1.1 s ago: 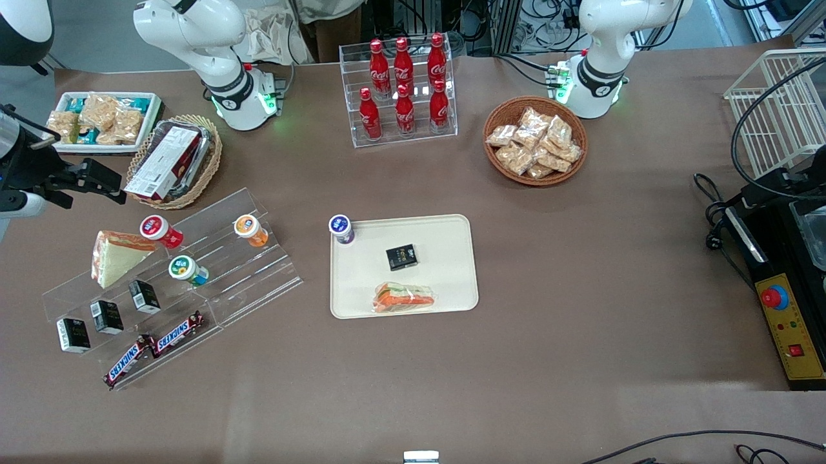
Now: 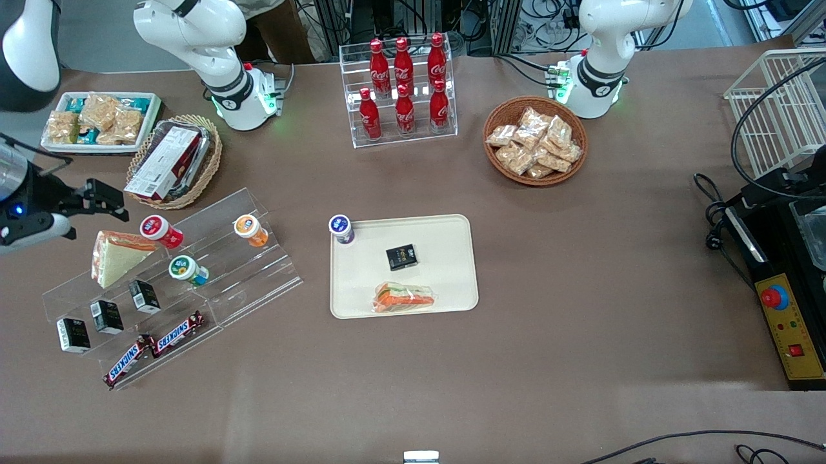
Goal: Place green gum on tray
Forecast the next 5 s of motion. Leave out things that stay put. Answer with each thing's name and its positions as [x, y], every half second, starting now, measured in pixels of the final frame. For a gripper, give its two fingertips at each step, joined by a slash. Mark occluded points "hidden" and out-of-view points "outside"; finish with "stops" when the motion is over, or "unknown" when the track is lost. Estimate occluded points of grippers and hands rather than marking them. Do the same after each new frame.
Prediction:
green-lidded gum bottle: [188, 271] [188, 271] [188, 271] [188, 271] [188, 271] [185, 272] [160, 254] [149, 228] [244, 213] [315, 236] [346, 243]
gripper: [79, 235]/[127, 219] [118, 259]/[159, 242] [144, 272]/[182, 255] [168, 279]/[202, 262] [173, 277]/[204, 260] [177, 276]/[198, 265] [133, 267]/[158, 254] [127, 230]/[156, 220] [235, 206]/[263, 202] [307, 234]/[331, 235] [344, 236]/[365, 238]

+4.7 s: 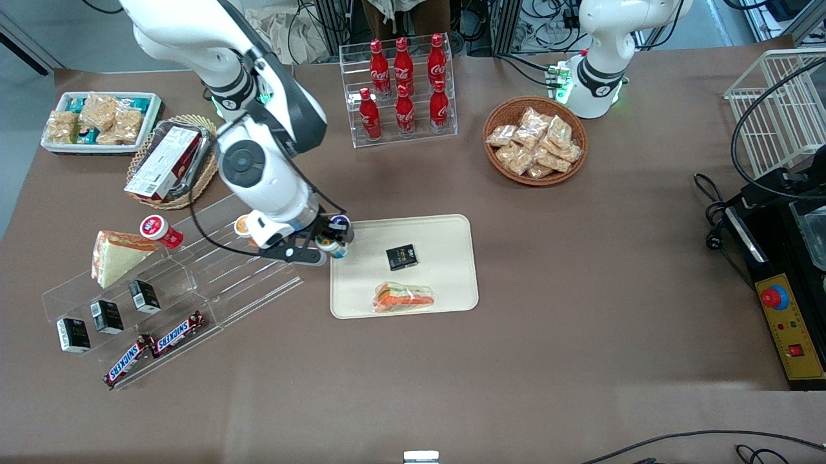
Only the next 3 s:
green-lidded gum bottle: [330, 244] [360, 242] stops
gripper: [322, 241]/[345, 243] [351, 238]/[370, 240] [350, 238]/[373, 241] [345, 237]/[376, 242] [346, 233]/[378, 240] [326, 196]/[366, 203] [195, 193]/[245, 190]

